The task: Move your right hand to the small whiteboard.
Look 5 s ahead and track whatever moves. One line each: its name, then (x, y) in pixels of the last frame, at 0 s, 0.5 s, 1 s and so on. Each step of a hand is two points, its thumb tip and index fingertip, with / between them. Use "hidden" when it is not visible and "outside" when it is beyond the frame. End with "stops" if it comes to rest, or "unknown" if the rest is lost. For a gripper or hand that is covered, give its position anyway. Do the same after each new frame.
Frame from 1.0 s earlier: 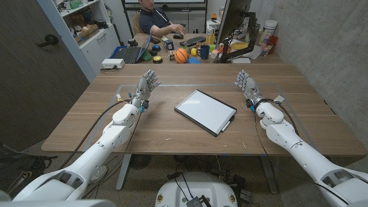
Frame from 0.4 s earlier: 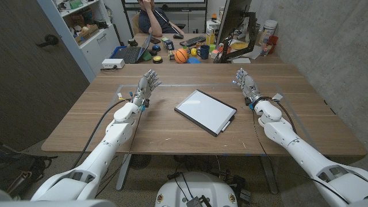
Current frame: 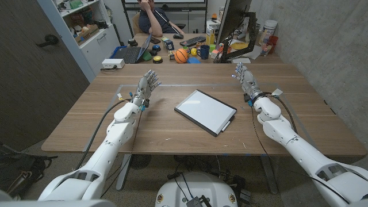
right robot hand: (243, 70)/(240, 63) (239, 60)/(237, 53) (232, 54)/(231, 48) (224, 51)/(224, 45) (214, 55)/(216, 48) (204, 63)/(207, 54) (197, 73)/(199, 64) (194, 83)/(196, 71) (192, 93)/(193, 78) (193, 99)/(190, 85) (193, 104)/(189, 91)

